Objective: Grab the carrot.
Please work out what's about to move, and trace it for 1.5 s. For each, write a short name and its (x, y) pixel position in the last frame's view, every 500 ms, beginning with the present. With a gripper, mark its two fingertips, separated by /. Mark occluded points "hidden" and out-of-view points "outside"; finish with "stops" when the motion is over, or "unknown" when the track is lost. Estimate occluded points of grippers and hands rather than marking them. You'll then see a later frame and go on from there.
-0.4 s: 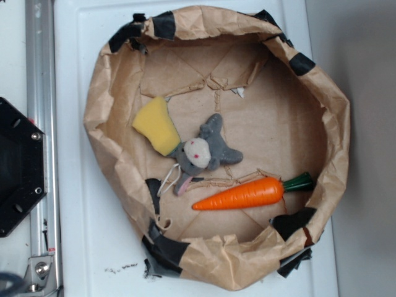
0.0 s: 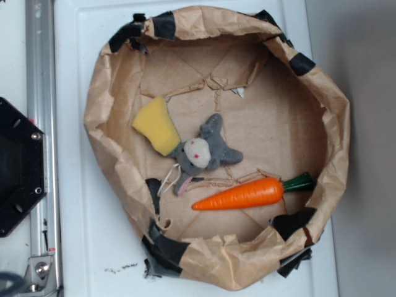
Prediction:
robot's right gripper: outside (163, 72)/(163, 144) (246, 125)/(238, 184) (252, 176)/(244, 231)

